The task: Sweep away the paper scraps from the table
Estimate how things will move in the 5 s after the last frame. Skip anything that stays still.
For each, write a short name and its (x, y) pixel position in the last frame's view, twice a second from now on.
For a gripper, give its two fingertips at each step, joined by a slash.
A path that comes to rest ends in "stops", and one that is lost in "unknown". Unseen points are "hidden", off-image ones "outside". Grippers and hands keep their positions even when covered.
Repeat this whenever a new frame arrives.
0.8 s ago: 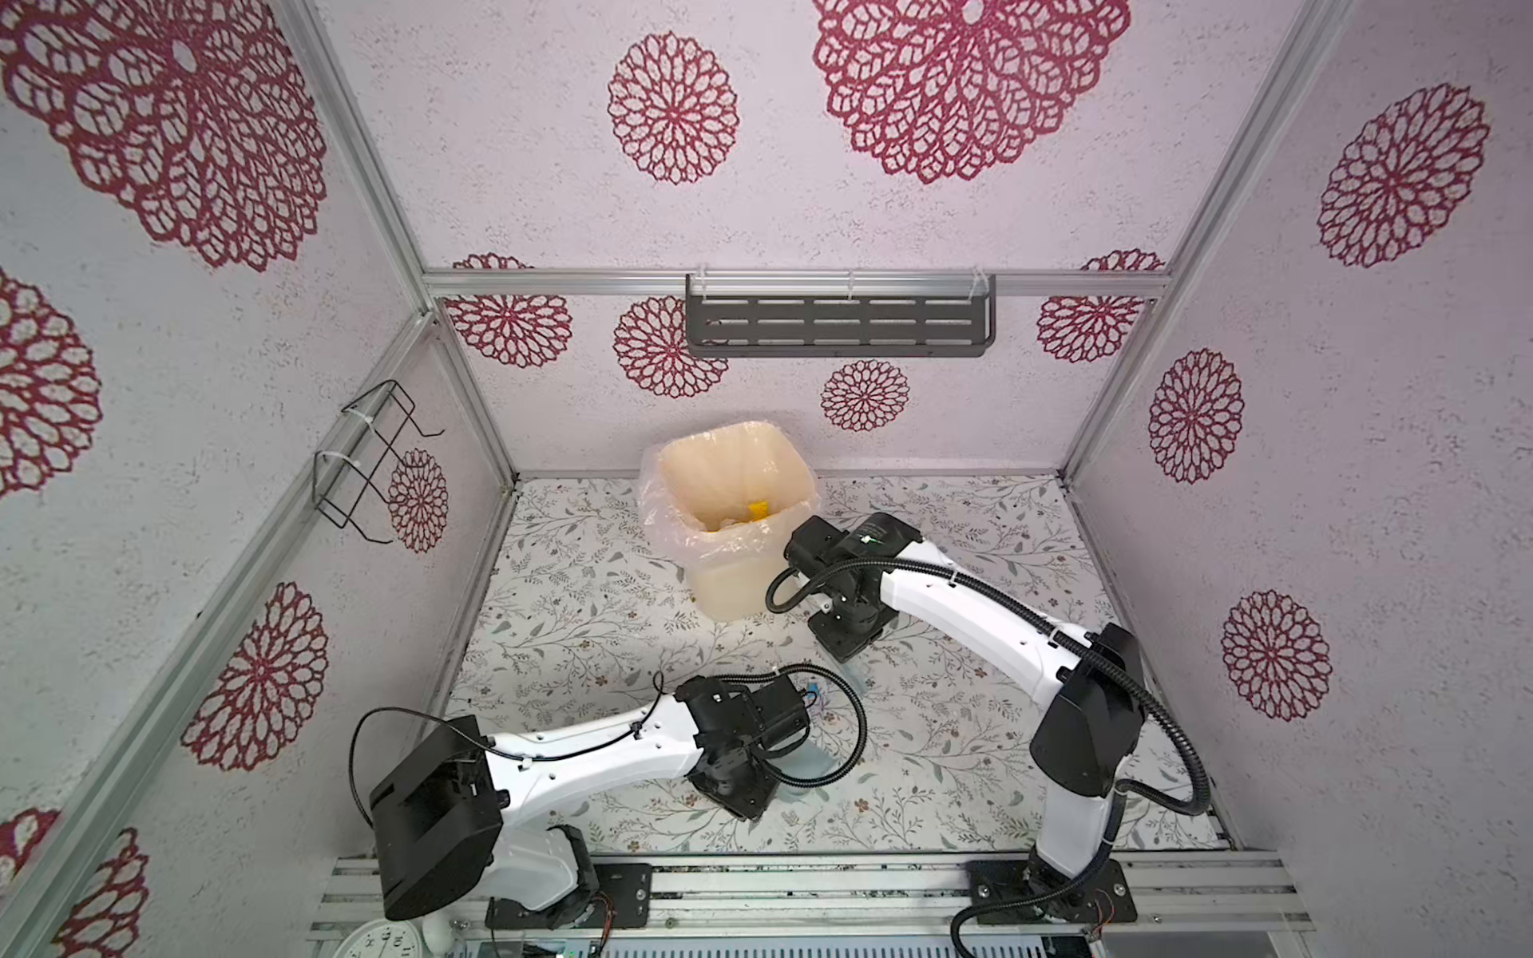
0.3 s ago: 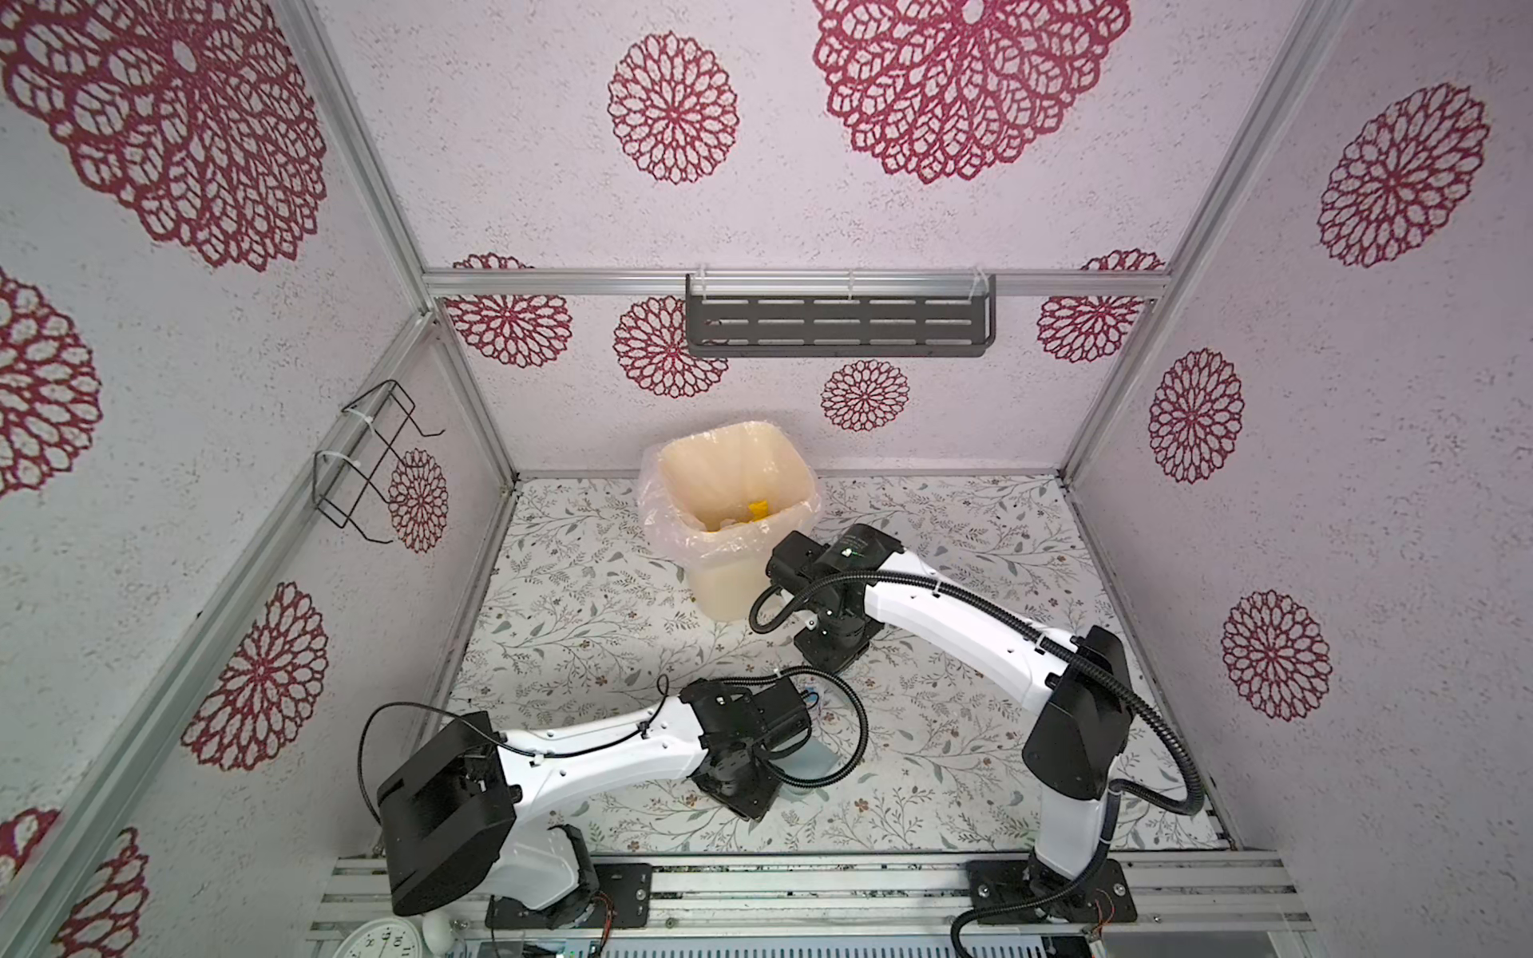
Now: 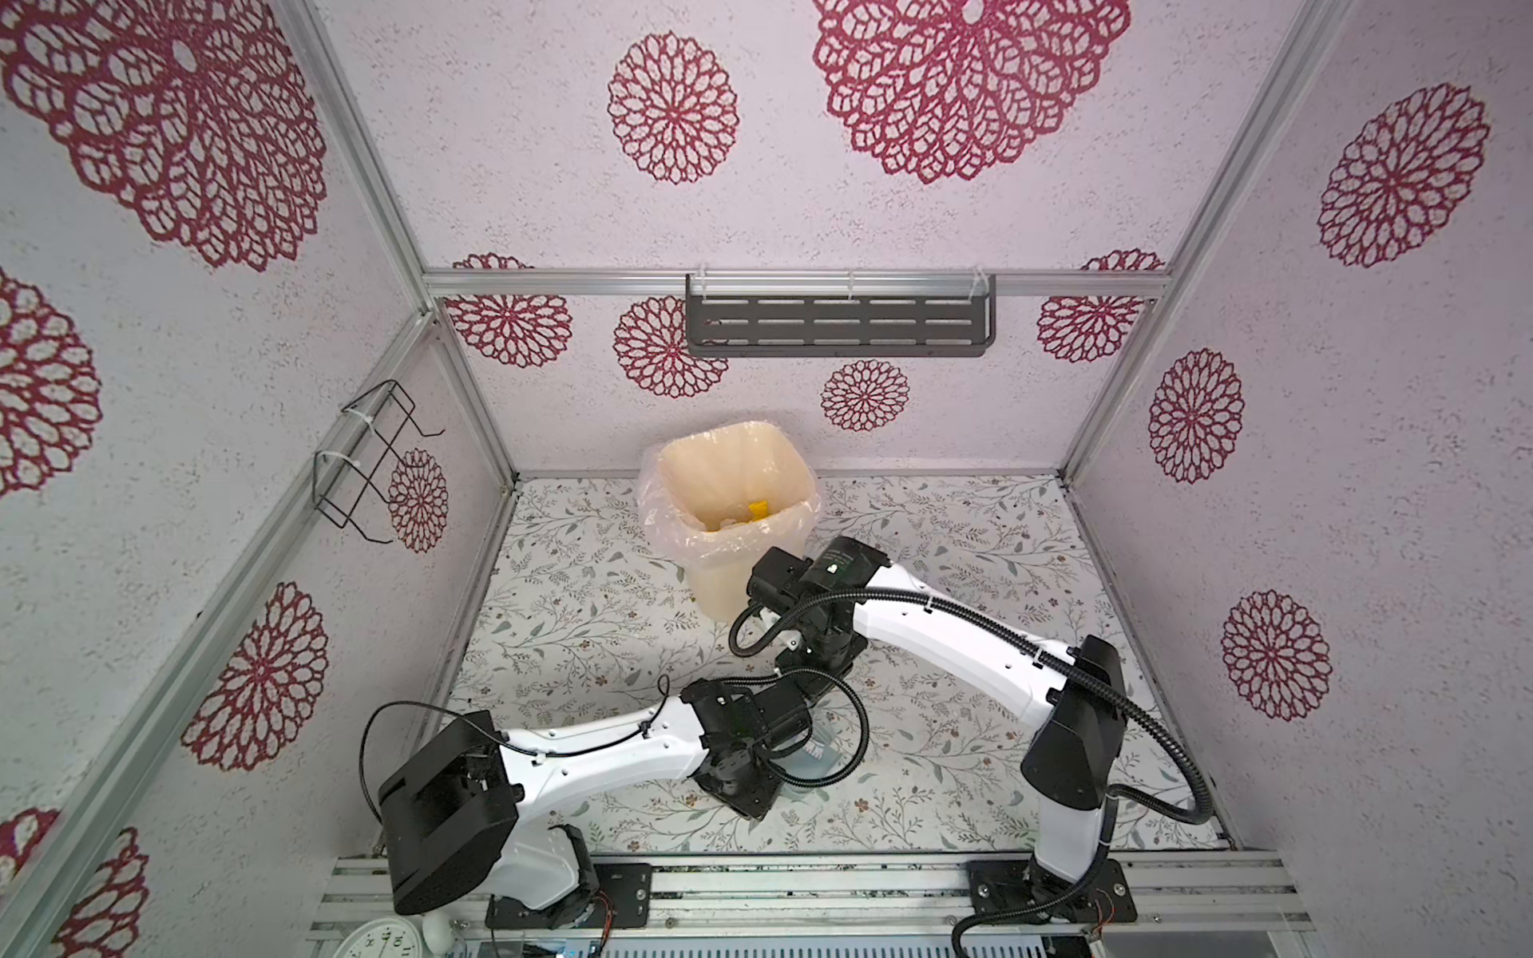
light blue dustpan: (802, 757) (802, 757) (805, 734) (796, 701) (787, 669) (731, 602) (673, 531) (678, 487) (702, 481) hidden hidden
light blue hand brush: (814, 692) (817, 697) (835, 686) (865, 677) (896, 669) (905, 662) (903, 658) (903, 654) stops
blue and white paper scraps: hidden hidden hidden hidden (783, 683) (728, 627) (668, 565) hidden hidden hidden hidden
robot's left gripper: (746, 800)/(759, 808) (747, 795)/(760, 803) (753, 777)/(766, 785) (750, 765)/(763, 774) (743, 739)/(758, 749) (686, 671)/(704, 678) (622, 601)/(640, 605) (631, 540)/(648, 546) (628, 512)/(642, 522) (646, 475)/(654, 489) (661, 467)/(664, 482)
robot's right gripper: (813, 687)/(816, 684) (814, 692)/(818, 689) (831, 675)/(835, 672) (887, 622)/(891, 620) (942, 656)/(946, 657) (940, 651)/(944, 652) (943, 650)/(947, 651) (943, 647)/(947, 648) (946, 632)/(950, 633) stops

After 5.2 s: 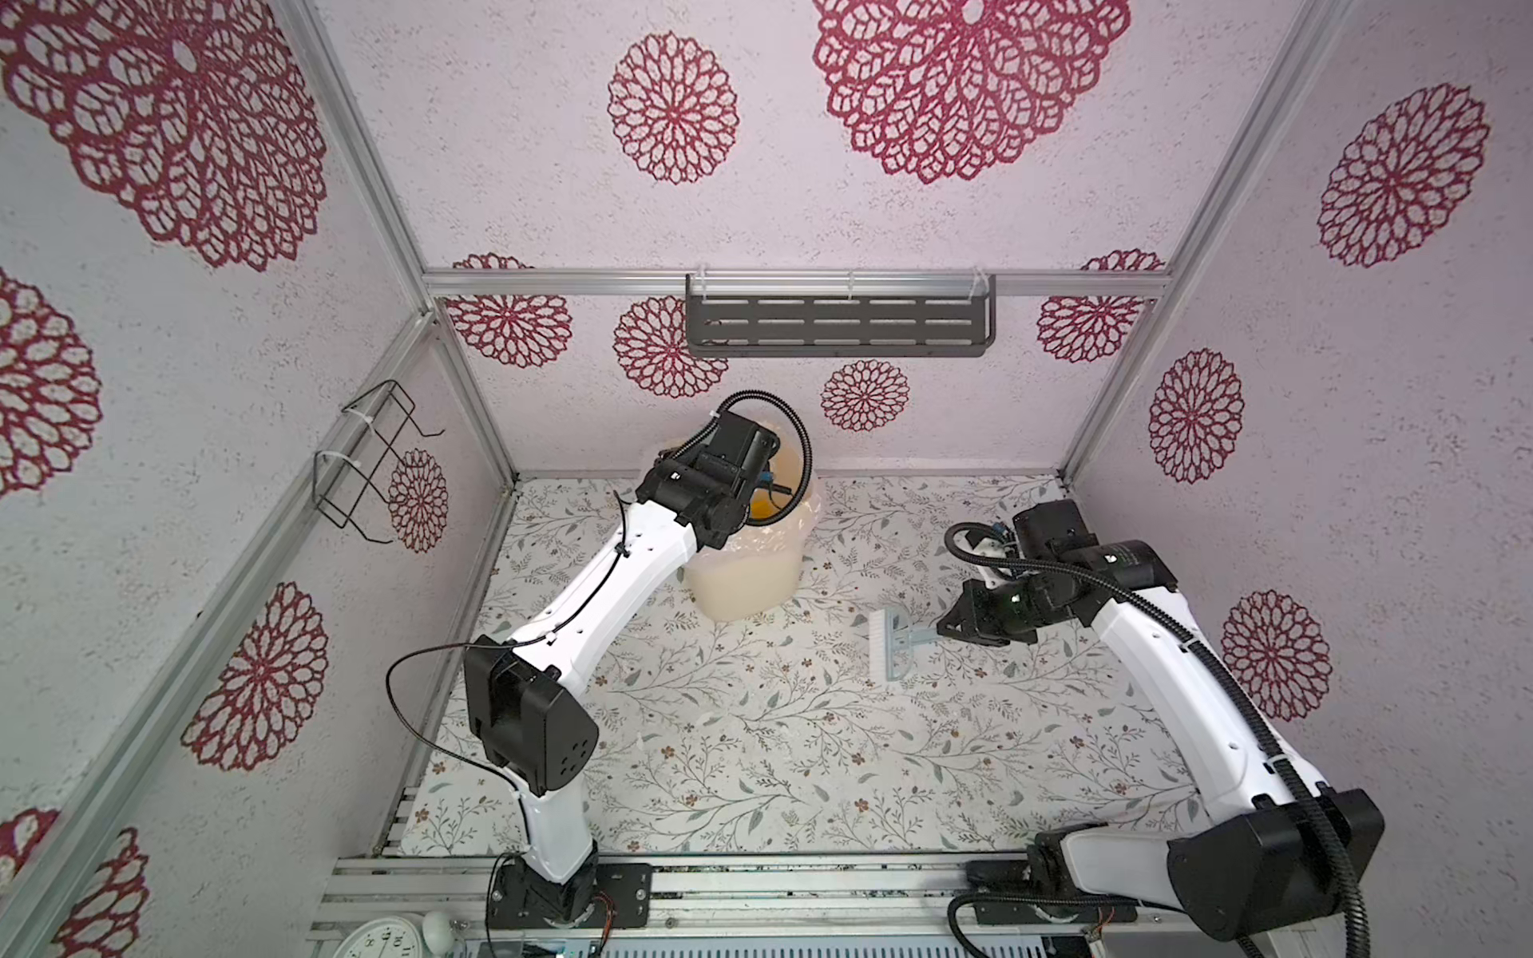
light blue dustpan: hidden hidden hidden (623, 426) (584, 521) (546, 616) hidden hidden (613, 666) stops
light blue hand brush: (901, 642) (901, 639) (909, 629) (937, 592) (940, 610) (944, 627) (936, 635) stops
robot's left gripper: (662, 466)/(664, 481) (683, 459)/(682, 473) (665, 428)/(669, 444) (585, 506)/(603, 514) (544, 632)/(562, 630) (574, 682)/(590, 677) (605, 698)/(618, 691) (605, 713)/(637, 695) (563, 660)/(624, 634) (521, 607)/(587, 592) (531, 606)/(592, 592)
robot's right gripper: (941, 629)/(945, 630) (942, 627)/(946, 627) (947, 624)/(950, 624) (977, 590)/(980, 592) (975, 605)/(978, 607) (976, 643)/(984, 651) (983, 646)/(1010, 671) (953, 612)/(1002, 627) (955, 604)/(1016, 608) (966, 609)/(1029, 609) (987, 606)/(1050, 613)

